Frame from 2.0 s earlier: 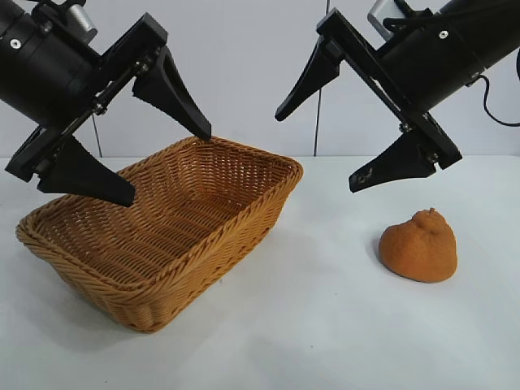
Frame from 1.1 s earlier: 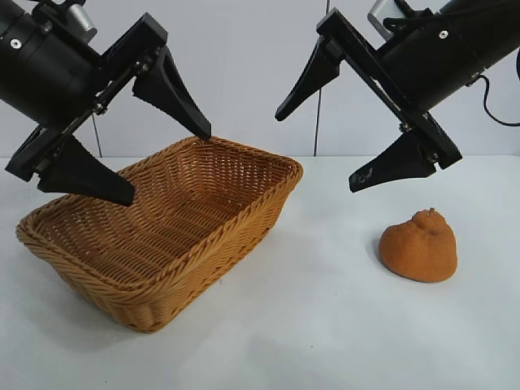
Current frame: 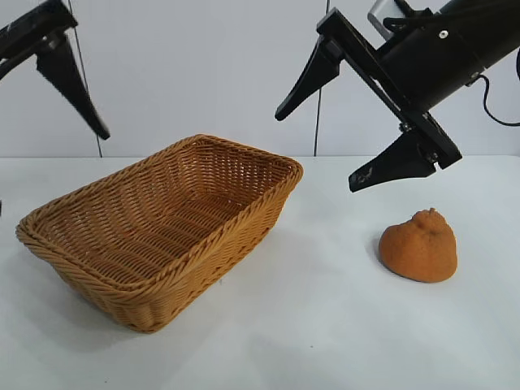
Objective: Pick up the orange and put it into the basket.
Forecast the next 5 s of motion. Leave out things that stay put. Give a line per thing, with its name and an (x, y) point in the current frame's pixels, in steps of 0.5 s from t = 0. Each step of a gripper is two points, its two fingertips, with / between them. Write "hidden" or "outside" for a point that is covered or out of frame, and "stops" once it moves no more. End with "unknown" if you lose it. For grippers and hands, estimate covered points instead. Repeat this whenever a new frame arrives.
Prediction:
brown wicker basket: (160, 230) (160, 230) (160, 230) (160, 230) (159, 230) (180, 223) (220, 208) (223, 198) (214, 223) (209, 242) (210, 242)
robot's left gripper: (16, 208)/(87, 159) (29, 253)/(91, 205) (53, 314)/(106, 264) (52, 310)/(101, 262) (56, 319)/(86, 293) (72, 302)/(79, 296) (113, 235)/(120, 231) (96, 213)/(103, 211) (89, 219)/(96, 217) (104, 249)/(111, 247) (85, 254)/(134, 240)

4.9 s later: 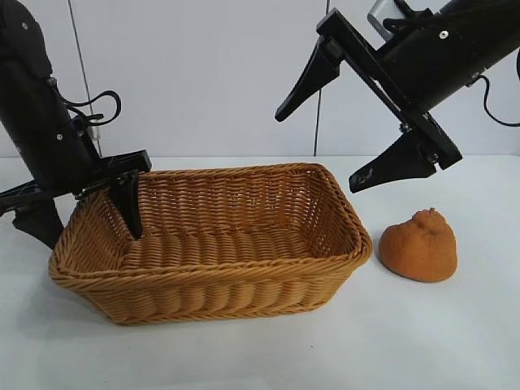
robot's left gripper: (88, 257)/(131, 245) (71, 178)/(125, 166) outside/(13, 128) outside outside stops
robot's right gripper: (293, 140)/(338, 181) (293, 140)/(338, 182) (294, 142)/(339, 183) (294, 142)/(339, 183) (294, 142)/(339, 183) (294, 142)/(339, 183) (294, 142)/(339, 184) (298, 155)/(346, 194) (334, 162)/(388, 188) (416, 144)/(477, 150) (420, 173)/(476, 185)

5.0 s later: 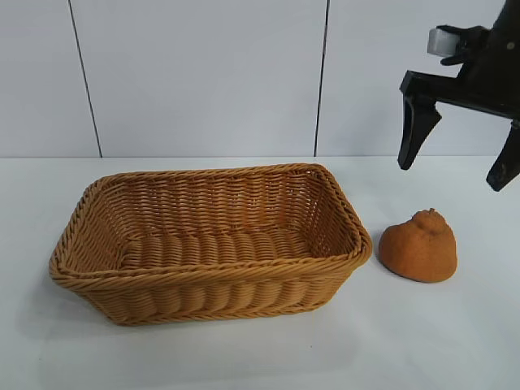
soft toy orange: (418, 247) (419, 247) (421, 240) (427, 175) (402, 104) (278, 113) (222, 183) (213, 231) (214, 243) stops
robot's right gripper: (417, 178)/(473, 190) (398, 241)/(450, 252) (421, 252)/(429, 253) (426, 172)/(432, 173) (406, 110)/(412, 111) (278, 119)/(284, 121) (216, 188)/(223, 189) (210, 238)/(226, 238) (199, 228)/(250, 225) (208, 145)/(259, 143) (311, 127)/(357, 125)

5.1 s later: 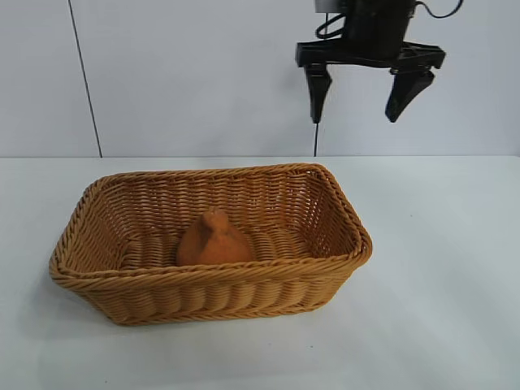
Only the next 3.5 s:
robot's right gripper: (332, 125)/(378, 123) (422, 117)/(470, 118) (443, 133)/(494, 134) outside outside stops

